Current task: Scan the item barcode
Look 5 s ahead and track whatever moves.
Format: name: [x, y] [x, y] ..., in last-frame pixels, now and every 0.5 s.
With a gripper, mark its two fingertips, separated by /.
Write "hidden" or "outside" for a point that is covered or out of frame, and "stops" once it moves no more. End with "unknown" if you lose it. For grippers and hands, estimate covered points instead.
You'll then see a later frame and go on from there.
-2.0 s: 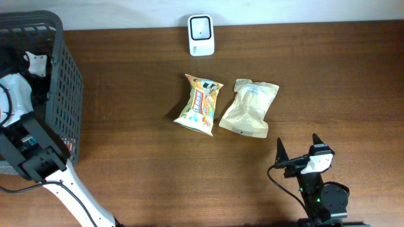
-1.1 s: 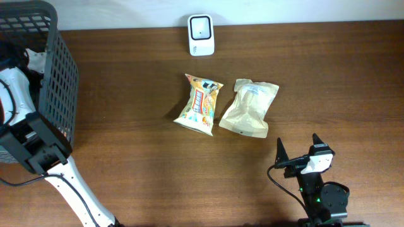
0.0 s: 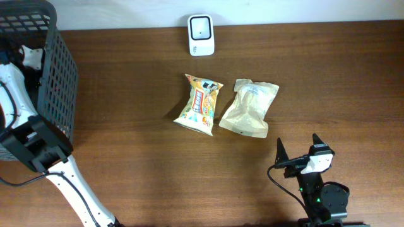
orange package: [60, 134] [57, 135] [56, 136] [56, 136] [56, 136] [56, 137] [56, 137] [56, 138] stops
robot's left gripper: [47, 85]/[58, 84] [21, 92]/[31, 88] outside outside outside/[17, 97] outside outside outside outside outside outside

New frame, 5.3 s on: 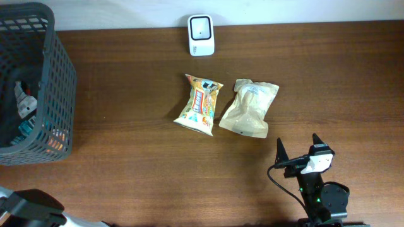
grey plastic basket: [37, 84] [37, 89] [37, 93] stops
blue mouthwash bottle: [28, 129] [28, 135] [27, 139] stops
small grey-white packet: [26, 102] [26, 107] [26, 110] [26, 110] [26, 110] [26, 110] [26, 110] [26, 110] [26, 110] [25, 112] [24, 115]
orange package: [56, 141] [55, 147] [55, 151] stops
robot's left gripper: outside outside outside outside outside/[25, 94] [4, 104]/[30, 95] [7, 107]/[33, 98] [12, 106]/[35, 98] [19, 103]/[29, 100] [19, 103]/[29, 100] outside/[7, 80]

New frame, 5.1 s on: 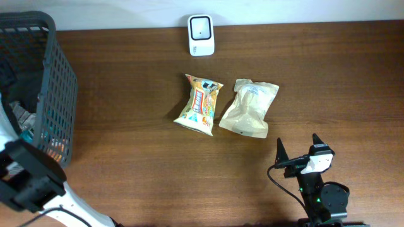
small grey-white packet: [24, 116] [24, 117] [27, 113] [35, 101] [38, 98] [40, 101] [42, 102] [42, 104] [41, 106] [41, 105] [37, 107]
robot's left gripper: outside/[2, 73] outside/[21, 78] [12, 118]/[46, 111] [24, 112]/[51, 123] [30, 120]/[52, 130] [40, 129]/[58, 137] [47, 129]/[60, 135] [42, 131]/[60, 139] [39, 135]/[52, 141] [42, 134]/[56, 140] [41, 128]/[56, 131]

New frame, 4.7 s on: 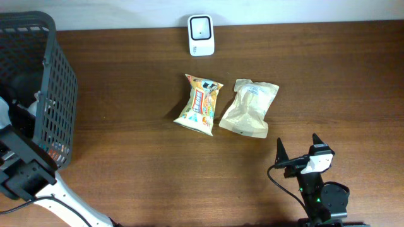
blue mouthwash bottle: hidden hidden hidden [11, 54] [83, 66] [156, 77] [229, 88] [228, 93] stops
beige plastic pouch: [249, 108] [249, 108] [249, 108] [249, 108] [249, 108] [249, 108] [249, 108] [252, 112] [254, 116] stops
small grey-white packet: [41, 105] [35, 108] [28, 112] [22, 116] [22, 116] [22, 116] [22, 116] [22, 116] [22, 116] hidden hidden
robot's left gripper: [42, 134]/[56, 139] [39, 118]/[55, 121] outside/[14, 85] outside/[16, 42] [92, 10]/[102, 32] [192, 47]/[203, 64] [228, 80]/[241, 89] [225, 90]/[242, 92] [221, 90]/[244, 92] [216, 66]/[246, 69] [126, 49]/[163, 47]

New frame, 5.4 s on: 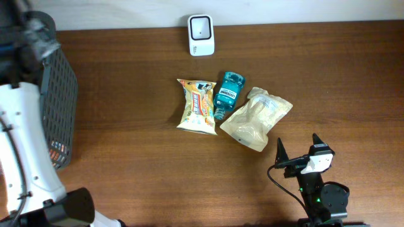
robot's left gripper: [1, 63]/[37, 38] outside/[17, 77] outside/[20, 109] [10, 117]/[32, 104] [10, 121]/[32, 107] [19, 119]/[32, 110] [20, 118]/[28, 112] [18, 114]/[23, 111] [20, 112]/[20, 112] [12, 106]/[12, 106] [3, 124]/[31, 106]

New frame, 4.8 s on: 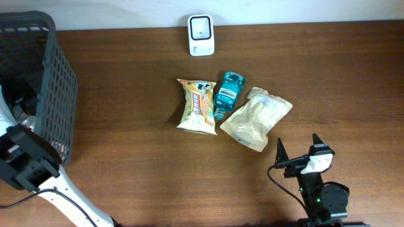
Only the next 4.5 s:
small grey-white packet: [23, 120] [24, 121] [24, 122] [25, 122] [23, 123] [23, 124] [23, 124] [24, 124] [37, 119] [45, 115]
robot's left gripper: outside/[26, 98] [10, 126]/[31, 113] [16, 121]/[25, 116] [15, 121]/[22, 116] [4, 111]/[9, 108] outside outside/[15, 111] [12, 124]/[29, 112] [35, 112]/[44, 105] [39, 110]/[45, 106]

